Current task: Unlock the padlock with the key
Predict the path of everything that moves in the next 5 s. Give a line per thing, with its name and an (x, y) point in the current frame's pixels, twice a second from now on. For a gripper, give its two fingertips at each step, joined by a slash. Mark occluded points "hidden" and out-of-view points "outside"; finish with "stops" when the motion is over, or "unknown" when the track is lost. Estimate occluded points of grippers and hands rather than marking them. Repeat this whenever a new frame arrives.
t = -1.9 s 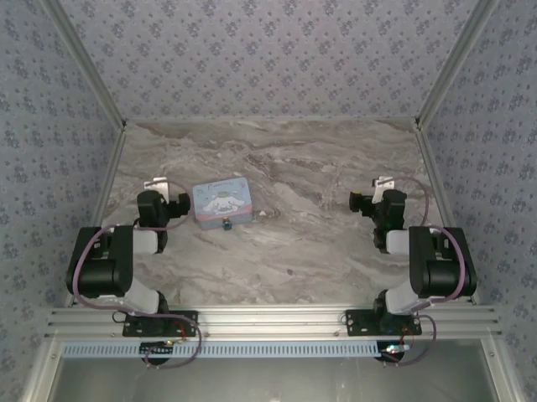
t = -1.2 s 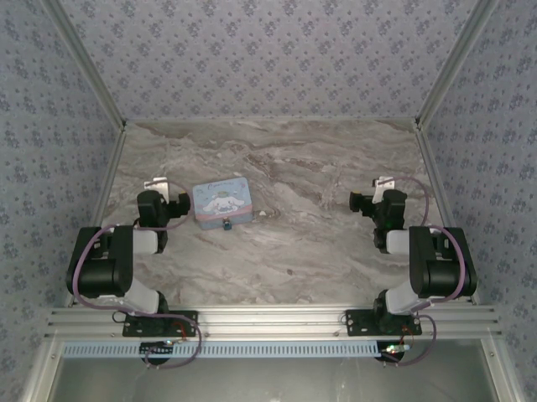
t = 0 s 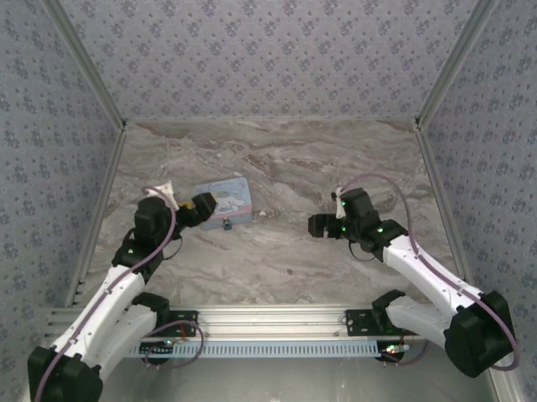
small metal key: (289, 271) (289, 271) (289, 271) hidden hidden hidden hidden hidden (292, 185) (290, 187) (288, 189)
robot's left gripper: (190, 204)/(211, 195) (215, 217)/(235, 211) (210, 216)/(230, 210) (208, 217)/(228, 210) (207, 217)/(228, 211) (207, 217)/(227, 211) (209, 215)/(230, 211) (239, 208)/(251, 212) (274, 194)/(279, 200) (286, 194)/(289, 199) (287, 195)/(288, 196)
robot's right gripper: (313, 223)/(337, 222) (291, 258)/(310, 252) (284, 269)/(297, 262) (286, 271)/(295, 266) (289, 272)/(295, 268) (291, 268)/(293, 267) (293, 252)/(293, 252) (300, 195)/(300, 195) (298, 181)/(298, 181) (292, 184)/(292, 184) (291, 185)/(291, 185)

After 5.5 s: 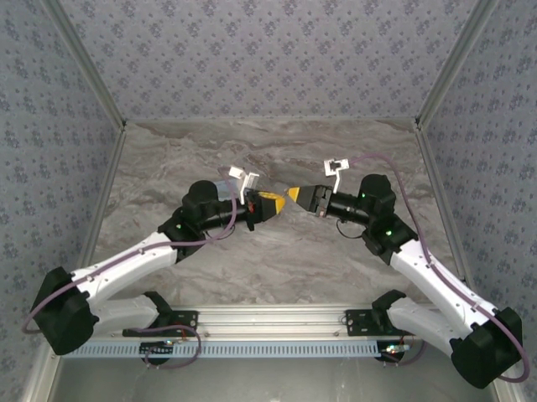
small metal key: (286, 192) (280, 202) (274, 212) (270, 218) (268, 216) (270, 215) (270, 204) (269, 191) (262, 192) stops
robot's left gripper: (284, 201)/(284, 201) (269, 213)/(269, 213) (265, 221)/(265, 221) (265, 221)/(265, 221) (265, 221)/(265, 221) (259, 215)/(262, 219) (238, 197)/(256, 206) (246, 191)/(256, 187) (251, 190)/(257, 186) (256, 190)/(258, 189) (258, 189)/(258, 189)
robot's right gripper: (290, 191)/(292, 191) (297, 208)/(307, 203) (278, 219)/(285, 213) (272, 219)/(276, 214) (273, 216)/(273, 216) (274, 215)/(274, 215) (282, 204)/(282, 204) (276, 193)/(276, 193) (265, 193)/(265, 193) (262, 193)/(262, 193) (261, 194)/(261, 194)

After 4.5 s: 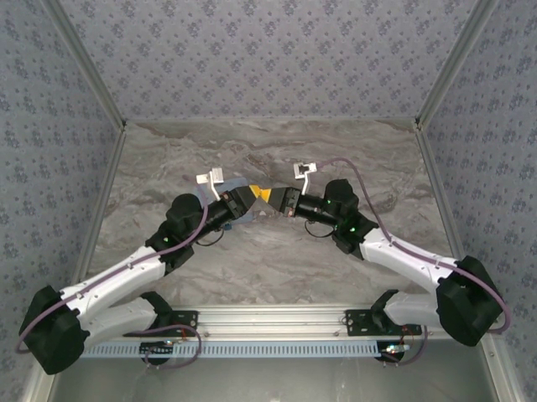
robot's left gripper: (256, 190)/(258, 188) (258, 189)/(258, 189) (259, 188)/(259, 188) (265, 195)/(265, 195) (266, 197)/(266, 197) (266, 198)/(266, 198) (266, 199)/(266, 199) (267, 201)/(267, 201) (268, 202)/(268, 202) (267, 203)/(268, 204) (239, 183)/(257, 189)
robot's right gripper: (262, 193)/(262, 193) (261, 194)/(261, 194) (271, 200)/(274, 198) (270, 208)/(271, 200) (265, 206)/(266, 200) (265, 207)/(265, 203) (265, 210)/(265, 205) (265, 210)/(266, 206) (266, 210)/(266, 207) (267, 210)/(267, 210) (277, 212)/(277, 211)

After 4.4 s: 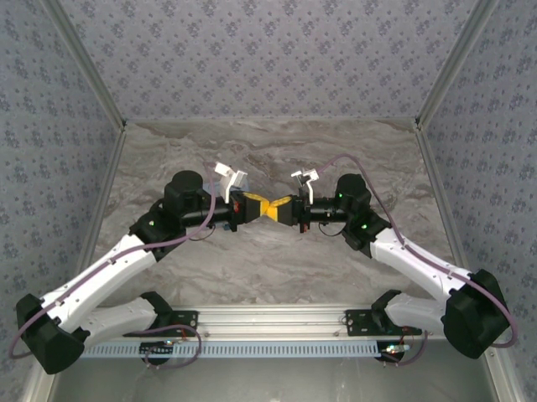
small metal key: hidden hidden hidden (295, 214) (311, 211) (323, 209) (322, 211) (306, 215) (285, 215) (275, 207) (275, 208)
light blue tin box: (223, 203) (223, 203) (223, 203) (223, 203) (237, 205) (252, 207) (265, 206) stops
small teal padlock: (227, 224) (227, 224) (227, 224) (227, 224) (234, 227) (245, 228) (257, 227) (256, 226) (256, 226) hidden hidden
robot's left gripper: (268, 204)/(268, 204) (248, 186)/(262, 194) (225, 190)/(251, 192) (236, 193)/(259, 195) (246, 197)/(268, 200) (266, 204)/(288, 208) (276, 200)/(297, 205) (241, 189)/(266, 196) (234, 230)/(256, 234) (243, 228)/(262, 230) (248, 227)/(264, 228)
robot's right gripper: (267, 210)/(267, 210) (274, 211)/(274, 211) (288, 214)/(288, 214) (297, 218)/(298, 218) (311, 215)/(311, 215) (325, 213)/(326, 213) (325, 214)/(326, 214) (307, 220)/(307, 220) (284, 215)/(284, 215) (277, 211)/(277, 212) (277, 212)/(278, 213)

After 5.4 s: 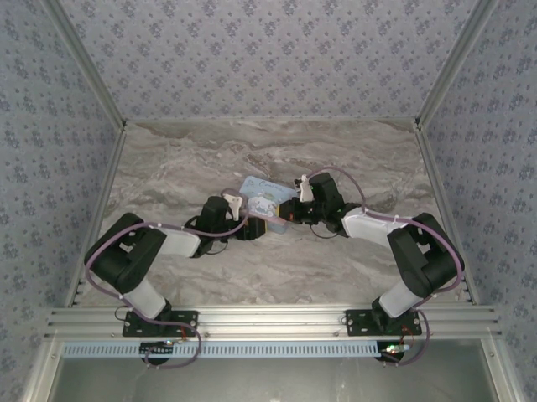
small metal key: (275, 208) (275, 208) (275, 208) (279, 214) (290, 230) (288, 234) (282, 234) (279, 232) (277, 230) stops
robot's left gripper: (252, 225)/(266, 225) (260, 228)/(271, 228) (262, 227)/(269, 226) (262, 227)/(267, 226) (265, 228)/(269, 227) (268, 227)/(272, 224) stops
robot's right gripper: (277, 212)/(278, 212) (277, 212)/(277, 212) (277, 212)/(278, 212) (277, 212)/(278, 212) (292, 230)/(292, 230) (290, 241)/(291, 241) (285, 238)/(285, 238) (283, 236)/(283, 236) (280, 233)/(281, 233) stops

